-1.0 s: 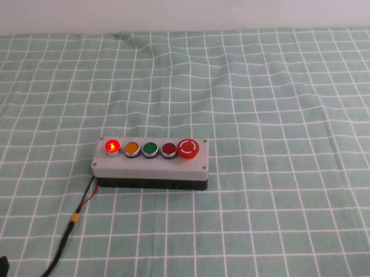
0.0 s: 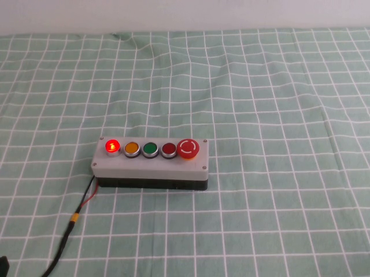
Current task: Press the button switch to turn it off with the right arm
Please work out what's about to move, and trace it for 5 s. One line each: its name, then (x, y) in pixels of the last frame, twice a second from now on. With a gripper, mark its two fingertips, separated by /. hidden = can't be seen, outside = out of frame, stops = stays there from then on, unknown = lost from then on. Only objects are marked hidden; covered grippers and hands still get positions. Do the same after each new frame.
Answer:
right gripper: outside outside outside outside outside outside (247, 91)/(248, 77) (124, 107)/(129, 97) (99, 144)/(104, 136) (147, 105)/(147, 92) (196, 66)/(191, 49)

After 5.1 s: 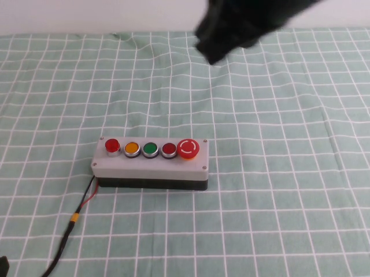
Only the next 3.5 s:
right gripper: (206, 58)/(199, 40) (317, 168)/(319, 158) (361, 201)/(365, 193) outside outside outside outside outside

